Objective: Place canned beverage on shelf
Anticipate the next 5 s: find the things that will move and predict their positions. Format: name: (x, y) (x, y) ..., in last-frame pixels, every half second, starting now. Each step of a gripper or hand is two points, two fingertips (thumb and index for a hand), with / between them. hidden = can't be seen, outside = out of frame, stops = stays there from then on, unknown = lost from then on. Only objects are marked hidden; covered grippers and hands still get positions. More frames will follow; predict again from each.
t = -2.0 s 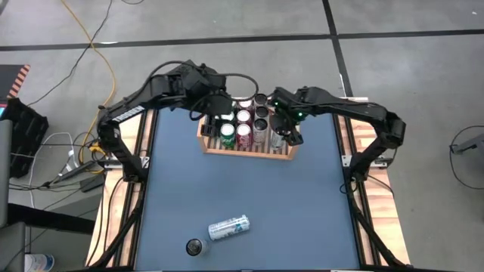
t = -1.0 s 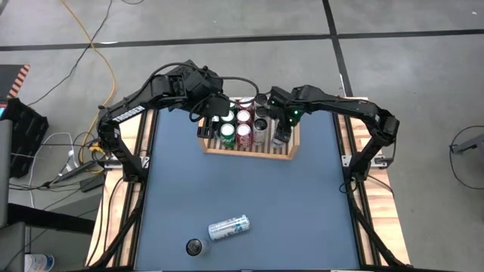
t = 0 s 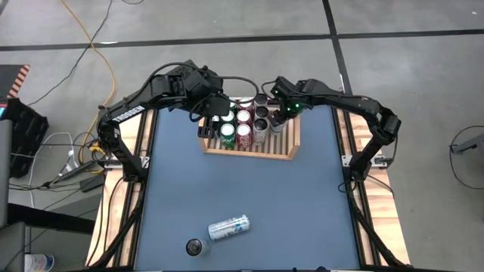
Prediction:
human hand: outside outside outside (318, 270)/(340, 261) (302, 266)/(336, 255) (295, 267)/(328, 251) (306, 270)/(335, 261) outside outside outside outside
robot's right gripper: (279, 120)/(289, 114) (277, 121)/(288, 114) (278, 117)/(284, 103) (289, 125)/(279, 111) (290, 123)/(279, 110) (287, 123)/(275, 111) (285, 123)/(278, 115) (281, 125)/(280, 115) (276, 121)/(283, 114) (280, 118)/(287, 110) (276, 112)/(283, 104)

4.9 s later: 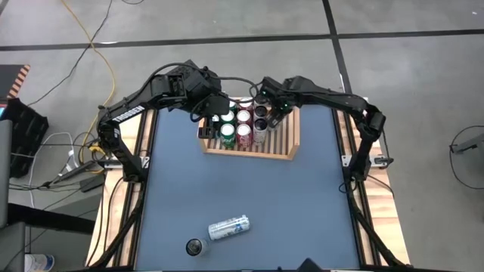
robot's right gripper: (276, 115)/(284, 107) (281, 111)/(288, 103) (278, 116)/(285, 108) (275, 120)/(283, 110) (276, 118)/(278, 105) (280, 118)/(277, 104) (282, 118)/(279, 101) (280, 105)/(277, 87) (274, 102)/(272, 84) (274, 88)/(277, 68) (274, 121)/(269, 103)

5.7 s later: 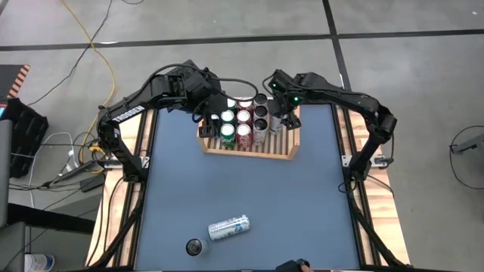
silver can with black lid: (275, 122) (274, 123) (273, 123) (273, 121) (274, 119) (275, 116) (276, 112) stops
human hand: (302, 270)/(302, 265) (302, 270)/(303, 265) (303, 270)/(304, 265) (305, 270)/(306, 262) (308, 270)/(308, 258) (310, 270)/(309, 255) (315, 269)/(311, 248) (316, 267)/(308, 246) (311, 267)/(304, 246) (311, 267)/(305, 243) (313, 267)/(306, 242)
robot's right gripper: (279, 123)/(273, 107) (279, 122)/(273, 107) (277, 118)/(273, 101) (274, 121)/(272, 105) (273, 124)/(271, 109) (274, 118)/(274, 108) (278, 109)/(278, 98) stops

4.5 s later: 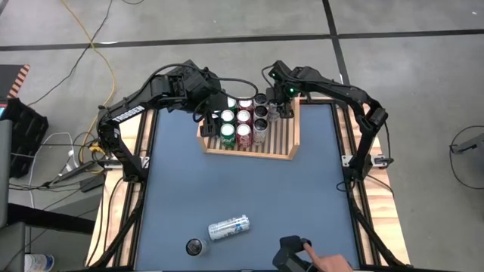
robot's left gripper: (222, 102)/(223, 118) (222, 102)/(223, 118) (222, 102)/(223, 118) (223, 105)/(223, 121) (221, 140)/(220, 157) (197, 188)/(199, 206) (183, 217)/(194, 230) (199, 248)/(213, 257) (186, 247)/(202, 254) (194, 241)/(207, 253) (198, 238)/(210, 251)
robot's right gripper: (276, 111)/(274, 97) (276, 111)/(274, 97) (273, 104)/(272, 89) (280, 96)/(281, 79) (305, 123)/(303, 103) (302, 162)/(297, 143) (285, 179)/(283, 159) (298, 185)/(293, 165) (304, 192)/(296, 172) (301, 193)/(293, 173) (299, 193)/(292, 173)

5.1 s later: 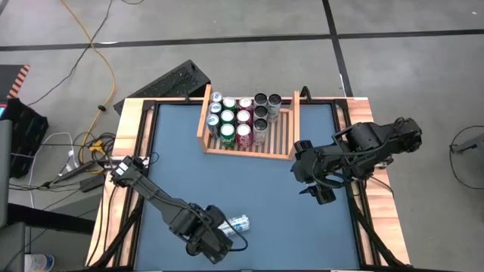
silver can with black lid: (197, 247) (197, 247) hidden hidden hidden hidden hidden hidden (252, 151) (265, 131) (278, 112)
white and light blue can: (228, 227) (228, 227) (228, 227) (228, 227) (228, 227) (229, 227) (227, 220) (224, 208) (223, 203) stops
robot's left gripper: (201, 234)/(212, 248) (190, 245)/(204, 255) (188, 249)/(204, 256) (188, 247)/(203, 254) (192, 247)/(206, 256) (195, 249)/(207, 256) (208, 220)/(218, 232) (233, 177)/(237, 191) (250, 143)/(250, 156) (270, 111)/(271, 124) (272, 100)/(272, 113)
robot's right gripper: (299, 193)/(292, 173) (299, 193)/(292, 173) (299, 193)/(291, 173) (299, 193)/(291, 173) (299, 193)/(291, 173) (299, 193)/(291, 173) (299, 193)/(291, 172) (299, 169)/(299, 148) (303, 148)/(310, 129) (313, 124)/(321, 107) (307, 120)/(317, 104)

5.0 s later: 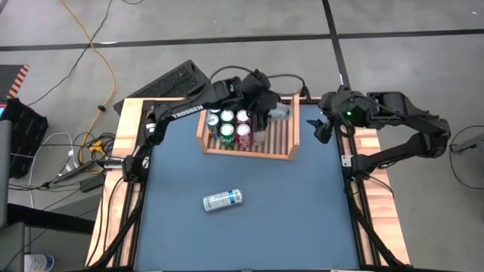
silver can with black lid: (278, 112) (278, 123) (278, 134) (259, 157) (252, 164) stops
robot's left gripper: (272, 100)/(272, 113) (274, 109)/(271, 122) (274, 123)/(270, 135) (260, 146)/(256, 157) (250, 155)/(245, 165) (257, 149)/(248, 165) (256, 143)/(248, 161) (223, 115)/(222, 137) (196, 96)/(202, 119) (193, 93)/(198, 116) (190, 87)/(197, 110)
robot's right gripper: (307, 120)/(317, 104) (301, 117)/(310, 101) (302, 112)/(311, 96) (299, 111)/(307, 96) (295, 109)/(303, 94) (295, 111)/(303, 97) (294, 115)/(301, 101) (273, 135)/(277, 118) (249, 161)/(251, 143) (257, 157)/(261, 140) (249, 158)/(251, 142)

